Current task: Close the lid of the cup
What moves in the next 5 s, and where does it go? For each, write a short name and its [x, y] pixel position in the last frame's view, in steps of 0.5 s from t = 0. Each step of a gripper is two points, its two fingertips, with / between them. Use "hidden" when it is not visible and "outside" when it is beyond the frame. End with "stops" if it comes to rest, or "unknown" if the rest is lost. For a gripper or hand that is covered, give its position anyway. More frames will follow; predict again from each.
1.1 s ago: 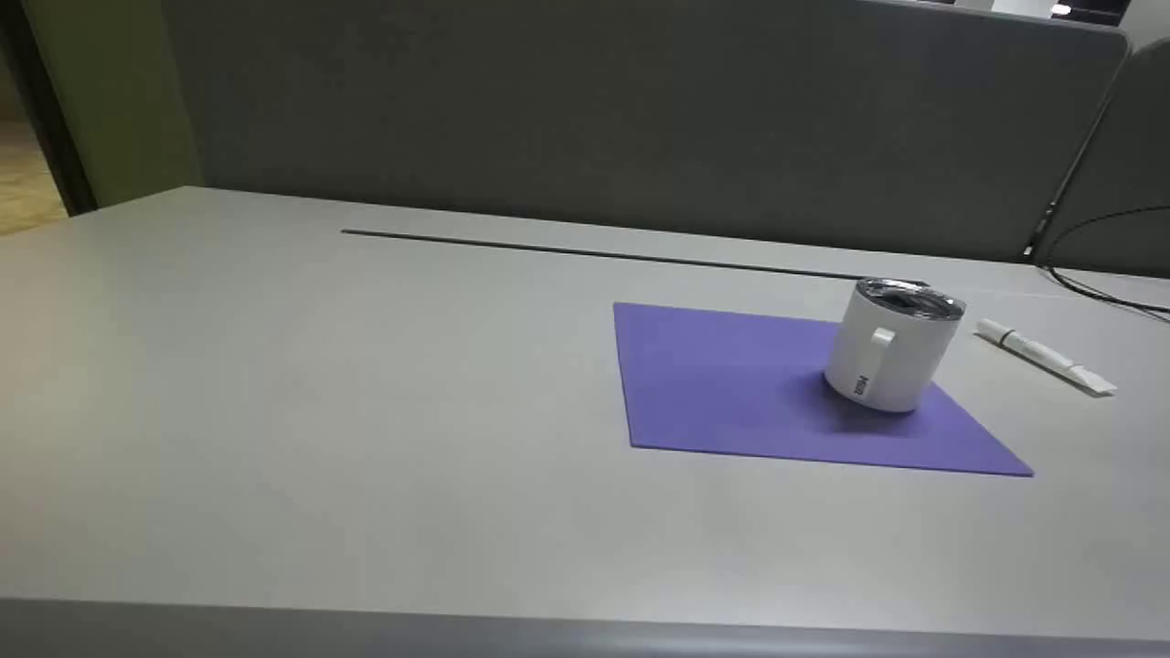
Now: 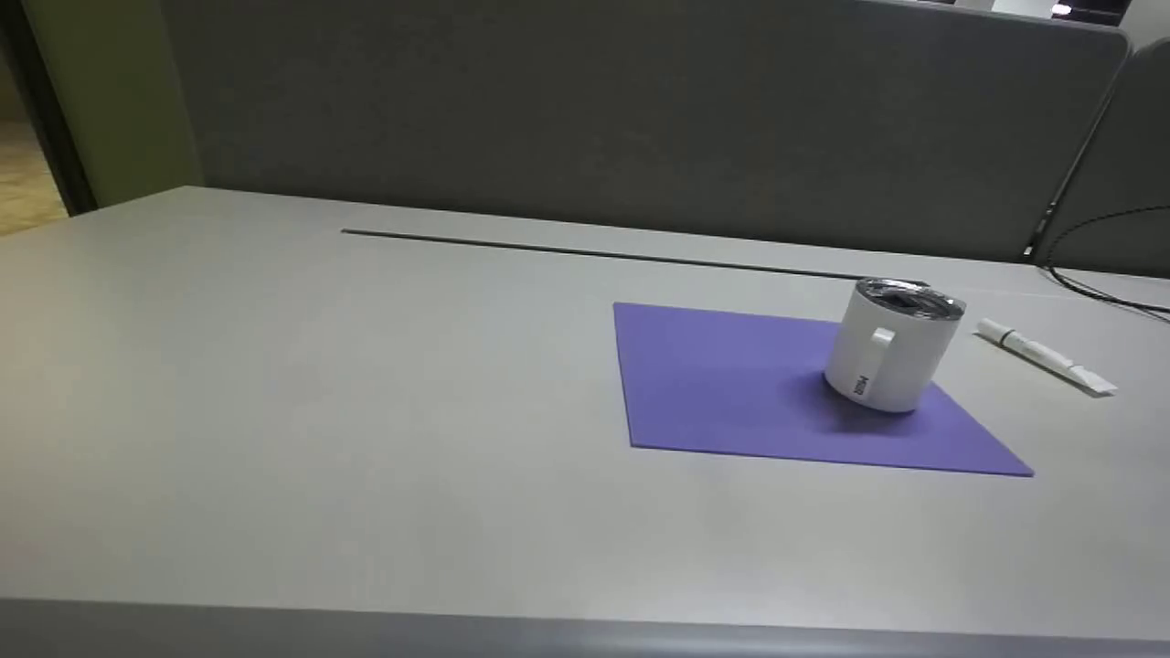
black two-finger robot gripper: outside outside outside outside outside [997, 138]/[1014, 141] [981, 200]/[997, 204] [975, 221]/[990, 225] [952, 252]/[966, 256] [925, 290]/[938, 294] [912, 303]/[925, 306]

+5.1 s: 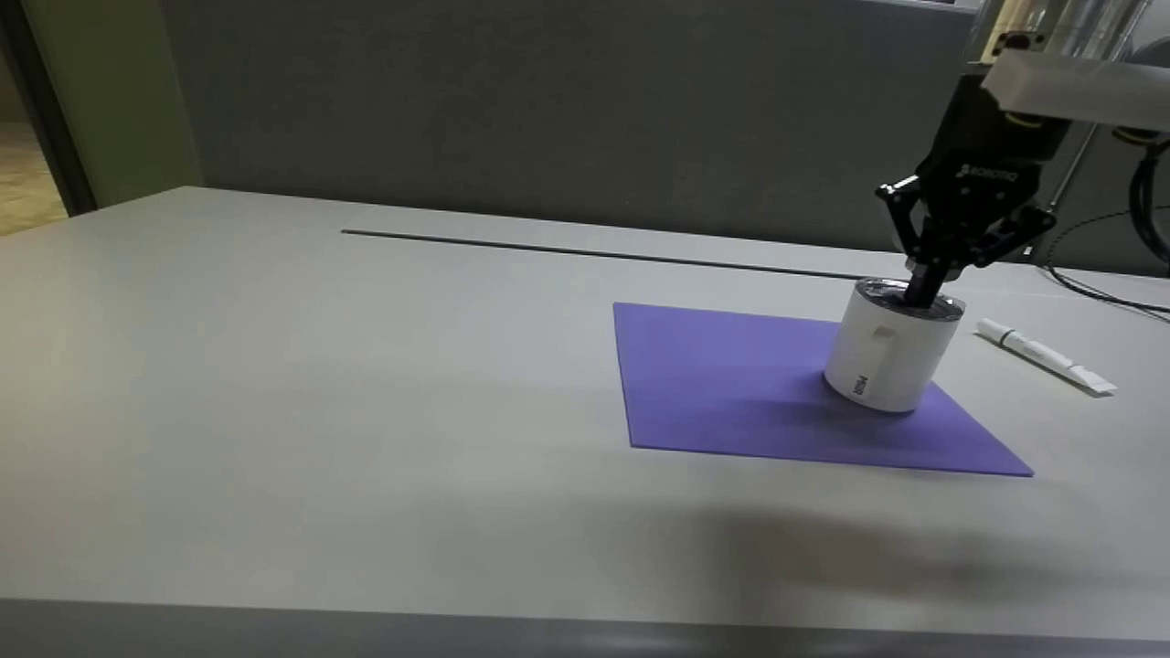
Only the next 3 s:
black two-finger robot gripper: [910, 303]/[923, 307] [898, 302]/[911, 305] [898, 296]/[910, 300] [885, 253]/[897, 257] [881, 203]/[920, 212] [879, 191]/[961, 203] [877, 185]/[985, 197]

